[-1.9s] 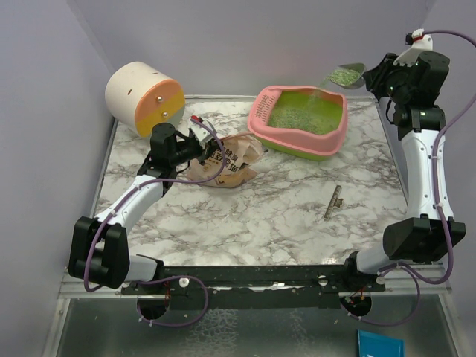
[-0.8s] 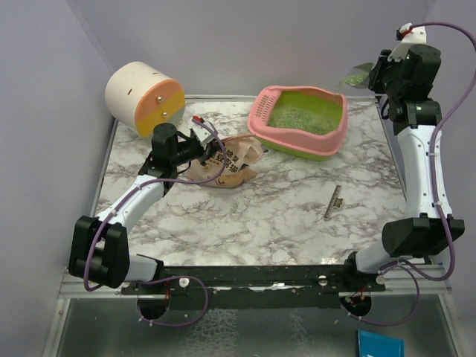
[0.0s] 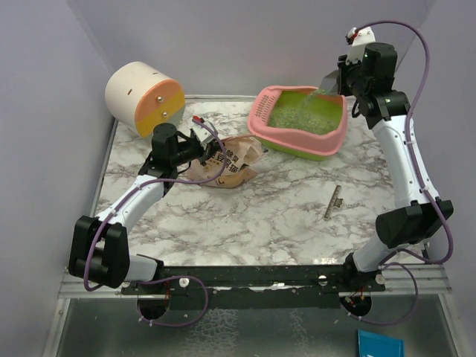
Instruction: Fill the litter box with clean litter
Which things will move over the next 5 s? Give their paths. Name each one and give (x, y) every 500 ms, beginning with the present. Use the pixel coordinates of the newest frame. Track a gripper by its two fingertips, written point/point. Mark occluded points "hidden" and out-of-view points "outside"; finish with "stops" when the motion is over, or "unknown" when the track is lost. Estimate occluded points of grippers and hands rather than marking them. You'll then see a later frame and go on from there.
grey metal scoop: (331, 83) (318, 89) (297, 106) (271, 135) (258, 151) (253, 154) hidden hidden hidden hidden hidden
robot's right gripper: (340, 78)/(346, 77) (329, 82)/(335, 80) (301, 97)/(306, 95) (283, 129)/(287, 127) (259, 142)/(262, 140) (253, 147)/(256, 145) (242, 155)/(245, 153) (236, 159)/(239, 157) (237, 161)/(239, 160) (245, 156)/(246, 156) (270, 148)/(270, 149)

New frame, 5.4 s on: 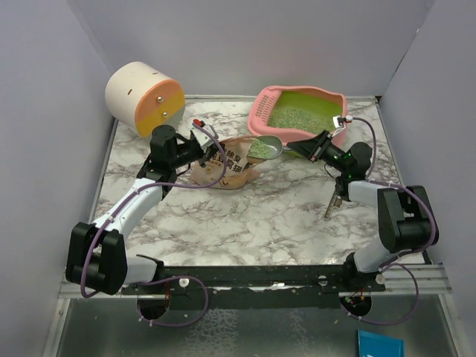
grey metal scoop: (272, 147) (280, 149) (285, 150) (298, 135) (312, 118) (325, 98) (338, 78) (350, 64) (359, 63) (366, 68) (367, 71)
robot's right gripper: (288, 143)/(289, 143) (299, 145)/(300, 145) (305, 147)/(306, 148) (316, 143)/(317, 144) (332, 121)/(333, 122) (346, 99)/(346, 100) (360, 76)/(362, 78) (372, 64)/(374, 67) (380, 60)/(384, 62) (384, 66)/(389, 69) (389, 67)/(393, 69)

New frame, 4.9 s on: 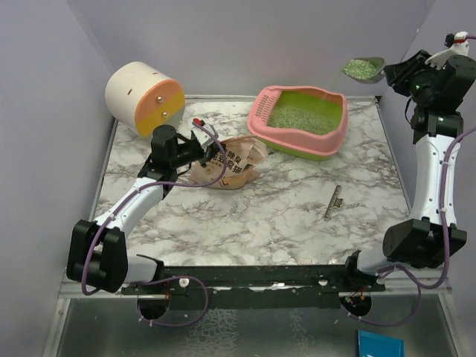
grey metal scoop: (368, 70) (362, 73) (356, 77) (348, 79) (338, 81) (329, 79) hidden (299, 135) (280, 206) (273, 227) (275, 233)
robot's left gripper: (226, 144)/(226, 145) (227, 145)/(227, 146) (227, 141)/(231, 148) (226, 140)/(231, 149) (226, 140)/(231, 149) (226, 140)/(231, 149) (226, 140)/(230, 147) (226, 141)/(226, 141) (225, 140)/(225, 140) (211, 141)/(212, 141) (205, 146)/(205, 146)
robot's right gripper: (387, 67)/(392, 69) (389, 68)/(393, 70) (384, 73)/(388, 75) (364, 73)/(369, 75) (352, 75)/(358, 76) (329, 72)/(335, 71) (312, 88)/(318, 86) (312, 123)/(317, 122) (291, 195)/(294, 194) (286, 215)/(289, 214) (277, 204)/(287, 200)

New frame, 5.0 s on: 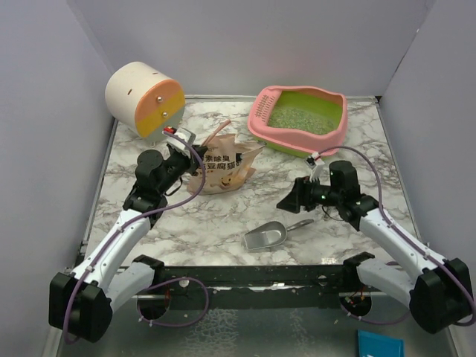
tan cat litter bag: (222, 163) (219, 164) (219, 163) (219, 162) (219, 162) (219, 161) (231, 166) (235, 168) stops
robot's left gripper: (205, 145)/(206, 146) (202, 146)/(203, 147) (201, 146)/(202, 147) (202, 144)/(202, 144) (202, 144)/(203, 144) (202, 143)/(203, 143) (209, 141)/(210, 142) (184, 145)/(205, 156) (199, 143)/(211, 152) (212, 144)/(212, 145) (200, 145)/(200, 145)
robot's right gripper: (278, 205)/(288, 201) (255, 160)/(261, 153) (257, 151)/(257, 142) (258, 153)/(256, 144) (252, 149)/(251, 140) (251, 149)/(251, 149) (263, 154)/(264, 154) (273, 158)/(274, 158) (276, 158)/(276, 157) (276, 158)/(276, 157) (289, 154)/(290, 154)

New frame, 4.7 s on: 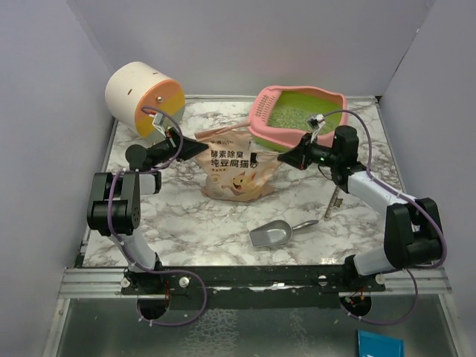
tan cat litter bag: (237, 166) (234, 167) (231, 168) (228, 169) (228, 168) (231, 171) (231, 174) (231, 177) (231, 179) stops
robot's left gripper: (207, 143)/(207, 143) (201, 147)/(201, 147) (200, 147)/(200, 147) (198, 155)/(198, 154) (202, 136)/(208, 139) (229, 151)/(235, 161) (236, 153)/(241, 165) (242, 161)/(246, 172) (245, 169)/(245, 170) stops
robot's right gripper: (280, 156)/(280, 156) (288, 156)/(288, 156) (264, 153)/(265, 152) (248, 157)/(249, 156) (250, 161)/(252, 160) (251, 161)/(252, 160) (253, 165)/(254, 164) (253, 164)/(254, 163) (254, 164)/(257, 161) (257, 168)/(265, 158) (257, 166)/(258, 165)

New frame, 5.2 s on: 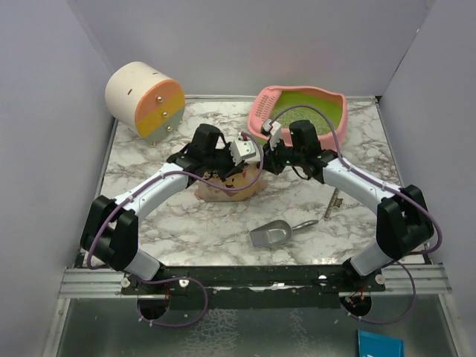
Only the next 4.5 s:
tan cat litter bag: (230, 181) (234, 180) (238, 180) (239, 179) (240, 179) (242, 178) stops
robot's left gripper: (243, 169)/(243, 169) (240, 151)/(242, 157) (230, 149)/(232, 156) (235, 148)/(235, 158) (233, 158)/(234, 167) (232, 161)/(232, 162) (219, 139)/(224, 144) (210, 156)/(217, 159) stops
robot's right gripper: (259, 164)/(259, 164) (270, 166)/(270, 165) (271, 167)/(272, 166) (271, 167)/(272, 166) (272, 167)/(272, 167) (273, 167)/(273, 166) (281, 148)/(289, 146) (335, 178)/(340, 181) (348, 197)/(352, 202) (339, 199)/(341, 201)

